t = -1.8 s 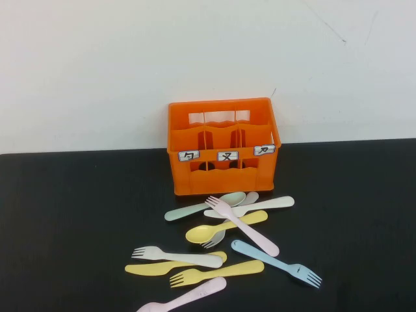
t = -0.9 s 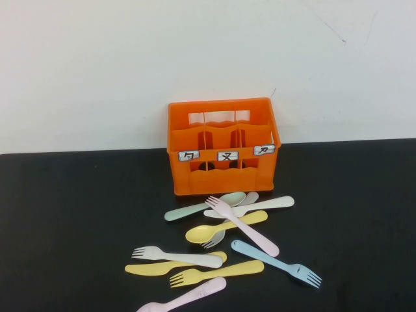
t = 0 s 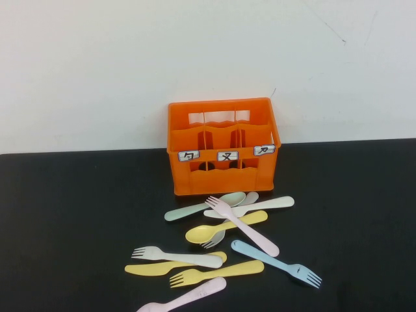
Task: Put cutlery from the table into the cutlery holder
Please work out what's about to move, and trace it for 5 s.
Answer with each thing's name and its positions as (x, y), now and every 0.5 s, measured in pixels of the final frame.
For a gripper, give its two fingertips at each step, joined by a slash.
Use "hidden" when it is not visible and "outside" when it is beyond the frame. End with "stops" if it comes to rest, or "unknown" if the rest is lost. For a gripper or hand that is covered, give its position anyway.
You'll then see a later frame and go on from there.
pink plastic spoon: (180, 300) (180, 300) (180, 300) (180, 300) (180, 300) (179, 294) (179, 287) (179, 287) (179, 287) (180, 294) (178, 297)
robot's left gripper: outside outside (84, 190)/(84, 190) (165, 269)/(167, 275) (191, 289)/(201, 310) (188, 311)/outside (191, 302)/outside (180, 291)/(188, 311) (191, 276)/(199, 297) (187, 285)/(194, 306) (180, 302)/outside

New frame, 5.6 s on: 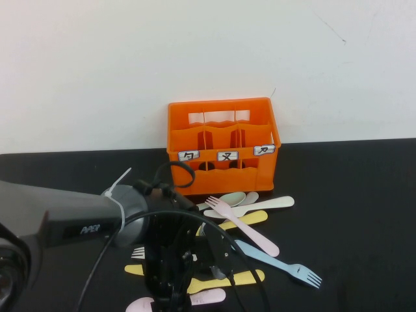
pink plastic spoon: (175, 302) (175, 304) (167, 302) (156, 298) (145, 295) (144, 297) (143, 300) (141, 300) (141, 303) stops
robot's left gripper: (168, 299)/outside (165, 305)/outside outside (161, 300)/(162, 301) (166, 264)/(166, 264) (155, 292)/(159, 305) (164, 297)/outside (166, 301)/(168, 309) (168, 278)/(168, 278) (166, 221)/(166, 221) (156, 235)/(156, 235)

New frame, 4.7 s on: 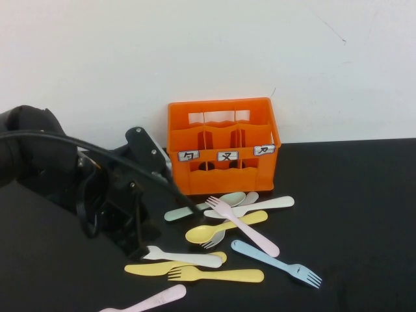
pink plastic spoon: (142, 306) (142, 306) (142, 306) (142, 306) (142, 306) (142, 306) (145, 308) (148, 310) (153, 310) (157, 311) (153, 311)
robot's left gripper: (163, 233)/(163, 233) (156, 236)/(157, 237) (146, 248)/(152, 264) (145, 258)/(151, 274) (145, 258)/(150, 274) (141, 259)/(147, 275) (141, 302)/outside (144, 309)/outside (176, 305)/outside outside (172, 309)/outside

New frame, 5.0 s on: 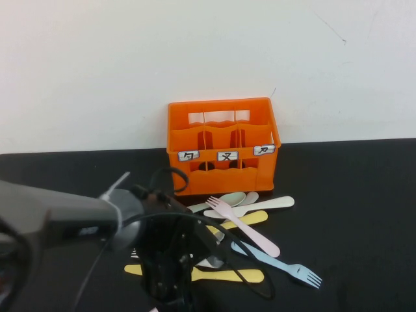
pink plastic spoon: (153, 311) (167, 238) (194, 154) (186, 110) (179, 129) (180, 143) stops
robot's left gripper: (172, 309)/outside (197, 214)/(207, 224) (205, 90)/(218, 95) (177, 71)/(189, 71) (175, 102)/(188, 103) (155, 48)/(174, 49) (93, 68)/(93, 68) (24, 190)/(24, 190) outside (13, 247)/(14, 247) (130, 255)/(130, 255)

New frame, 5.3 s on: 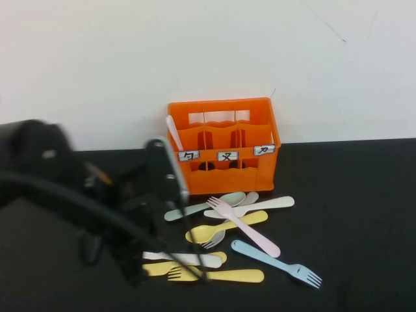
blue plastic fork: (277, 263) (277, 263) (277, 263) (277, 264) (277, 266) (278, 267) (278, 266) (279, 265) (279, 264) (309, 226) (300, 165)
robot's left gripper: (168, 241)/(169, 244) (236, 249)/(241, 274) (277, 245)/(275, 269) (315, 263)/(312, 287) (307, 270)/(304, 293) (311, 273)/(308, 297) (305, 267)/(303, 290) (307, 273)/(306, 288) (307, 273)/(307, 287) (341, 224)/(343, 239) (329, 178)/(338, 189)

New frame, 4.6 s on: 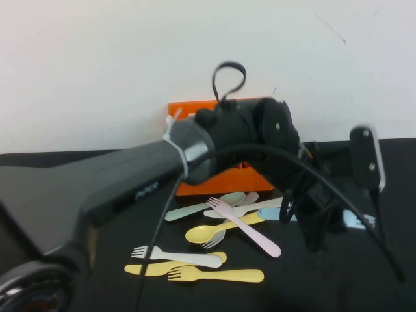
blue plastic fork: (317, 217) (296, 152) (274, 121) (250, 113) (226, 105) (231, 106) (232, 106) (227, 146) (230, 142) stops
robot's left gripper: (346, 216)/(350, 231) (320, 153)/(331, 160) (295, 71)/(304, 75) (237, 53)/(244, 56) (232, 87)/(239, 90) (242, 89)/(250, 95) (241, 90)/(249, 96) (241, 89)/(254, 97) (232, 47)/(234, 47) (193, 86)/(193, 86) (76, 128)/(76, 128)

